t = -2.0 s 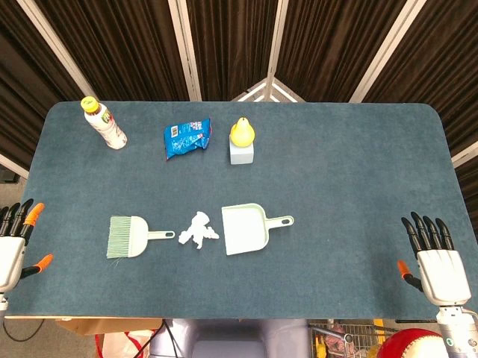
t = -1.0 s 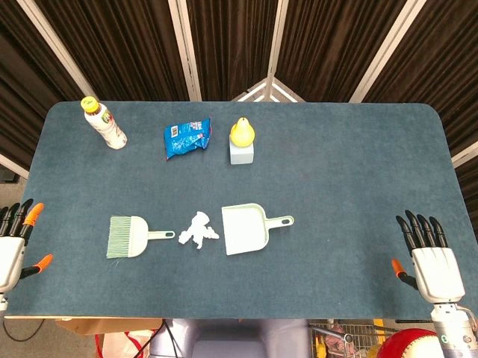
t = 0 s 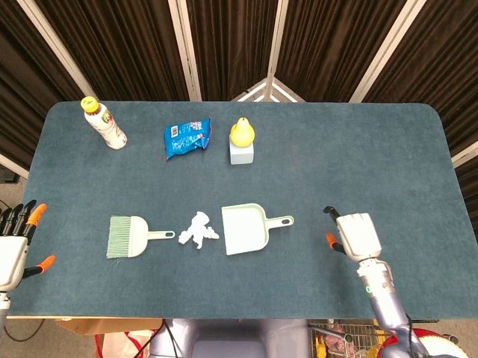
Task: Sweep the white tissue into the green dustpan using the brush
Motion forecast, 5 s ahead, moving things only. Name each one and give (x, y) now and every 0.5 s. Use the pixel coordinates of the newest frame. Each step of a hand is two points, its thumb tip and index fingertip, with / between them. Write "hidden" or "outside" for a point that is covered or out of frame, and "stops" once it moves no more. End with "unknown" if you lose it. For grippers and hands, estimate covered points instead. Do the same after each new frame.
green dustpan: (252, 228) (252, 228) (252, 228) (253, 229) (253, 229) (256, 227) (263, 224) (264, 223) (264, 225) (266, 223) (269, 222)
left robot hand: (54, 257)/(45, 205) (53, 256)/(43, 204) (53, 256)/(43, 204) (54, 256)/(43, 204) (55, 256)/(44, 204) (57, 247)/(48, 199) (72, 222)/(70, 192) (109, 222)/(109, 205) (143, 231)/(145, 216) (152, 237)/(154, 223) (156, 239)/(157, 226)
right robot hand: (328, 234)/(325, 210) (304, 232)/(301, 209) (289, 234)/(285, 212) (285, 234)/(281, 214) (286, 232)/(283, 218) (289, 229)/(286, 215) (297, 224)/(293, 210) (297, 225)/(294, 210) (297, 226)/(294, 211) (299, 226)/(295, 211) (302, 225)/(298, 210)

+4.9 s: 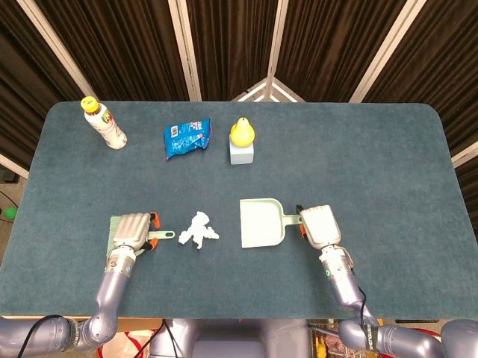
green hand brush: (135, 236) (136, 236) (137, 235) (140, 234) (152, 229) (176, 224) (205, 222) (228, 217) (234, 208) (209, 200) (210, 209)
crumpled white tissue: (199, 230) (199, 230) (199, 230) (199, 230) (199, 230) (199, 230) (204, 229) hidden hidden (232, 219) (233, 219)
left robot hand: (156, 239)/(158, 226) (155, 238)/(157, 228) (155, 239)/(157, 228) (157, 238)/(160, 227) (167, 233)/(168, 223) (189, 229)/(191, 218) (217, 227)/(219, 216) (240, 223)/(242, 211) (245, 216)/(248, 204) (219, 209)/(222, 197) (220, 217)/(223, 205)

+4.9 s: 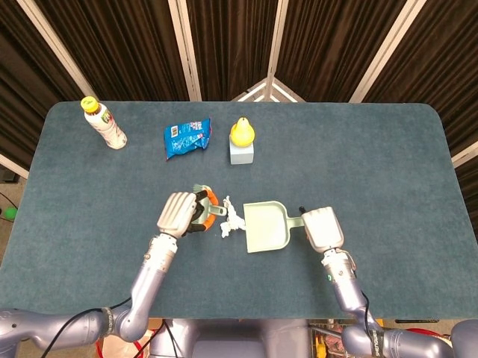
green dustpan: (273, 226) (277, 222) (279, 221) (278, 223) (273, 226) (273, 225) (276, 222) (279, 222) (282, 223) stops
green hand brush: (204, 208) (235, 213) (250, 210) (247, 204) (228, 199) (237, 203) (261, 209) (278, 207) (271, 198) (262, 192) (241, 195)
crumpled white tissue: (232, 219) (237, 219) (241, 221) (243, 222) (240, 222) (241, 222) (249, 222) (260, 220) stops
left robot hand: (214, 216)/(217, 204) (244, 221)/(246, 210) (258, 221)/(261, 209) (253, 217)/(258, 204) (234, 210)/(239, 199) (244, 215)/(249, 204) (268, 223)/(273, 211) (283, 222)/(288, 210) (276, 213)/(280, 202) (267, 207)/(272, 195) (245, 212)/(250, 200)
right robot hand: (306, 227)/(301, 210) (311, 225)/(306, 208) (314, 224)/(309, 207) (312, 226)/(308, 208) (307, 228)/(302, 211) (307, 226)/(302, 209) (310, 224)/(306, 207) (313, 224)/(308, 205) (315, 226)/(310, 204) (317, 227)/(307, 194) (321, 229)/(311, 194)

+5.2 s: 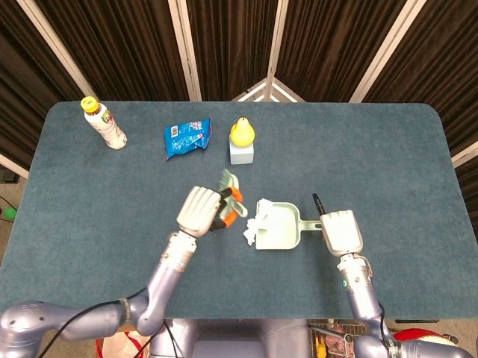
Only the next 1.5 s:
green hand brush: (231, 195) (146, 172) (154, 166) (154, 167)
left robot hand: (235, 213)/(240, 201) (152, 189)/(156, 175) (122, 206)/(130, 159) (111, 223)/(113, 173)
right robot hand: (323, 230)/(314, 195) (327, 233)/(318, 198) (330, 234)/(322, 197) (347, 234)/(340, 198)

